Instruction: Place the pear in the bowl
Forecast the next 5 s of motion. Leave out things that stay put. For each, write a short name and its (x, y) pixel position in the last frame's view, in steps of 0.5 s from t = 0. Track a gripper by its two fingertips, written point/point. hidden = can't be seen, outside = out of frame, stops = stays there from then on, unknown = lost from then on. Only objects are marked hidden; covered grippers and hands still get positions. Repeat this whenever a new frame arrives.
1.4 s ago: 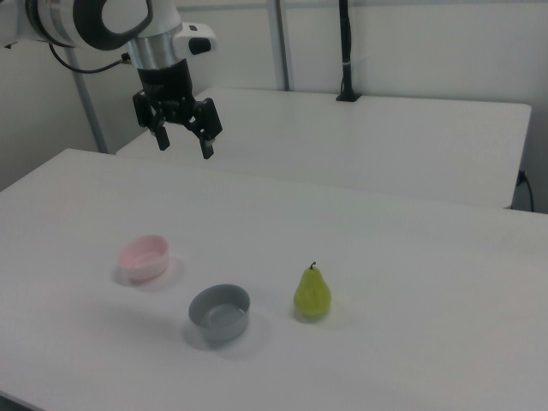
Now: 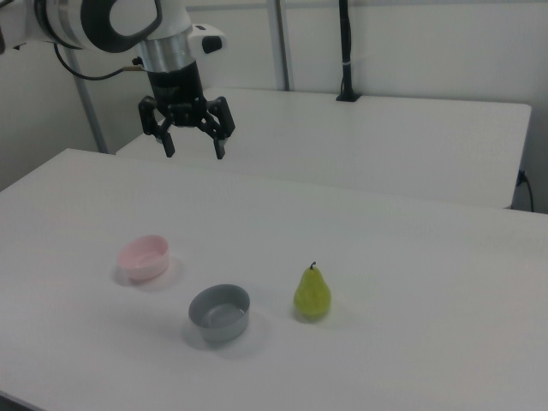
green pear: (313, 294) (313, 294) (313, 294) (313, 294) (313, 294) (313, 294) (311, 291) (278, 250) (245, 210) (211, 170) (179, 165)
gripper: (220, 157)/(174, 155) (260, 180)/(212, 179) (298, 228)/(253, 226) (314, 255)/(271, 252) (327, 278)/(284, 274) (332, 291)/(294, 288) (327, 292)/(300, 290) (306, 256)/(277, 254) (267, 203)/(237, 198) (227, 173)/(199, 168) (190, 162)/(164, 157)

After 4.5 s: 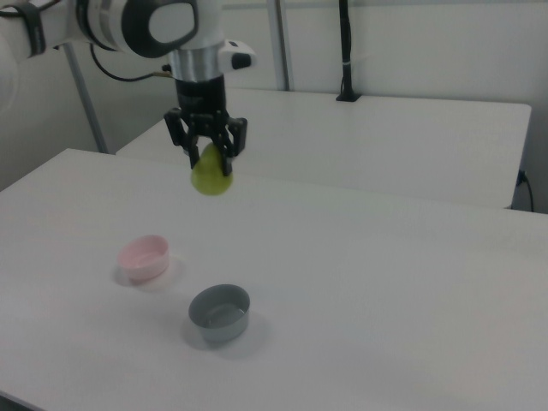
green pear: (211, 170) (179, 165) (159, 181) (145, 208) (139, 227) (142, 235) (145, 243) (146, 247) stops
gripper: (227, 173)/(199, 168) (190, 162)/(164, 157) (169, 182)/(143, 178) (147, 213)/(123, 209) (151, 233)/(128, 230) (157, 247)/(135, 245) (162, 244)/(130, 241) (162, 219)/(129, 216) (177, 190)/(143, 184) (194, 171)/(160, 163) (215, 163)/(173, 158)

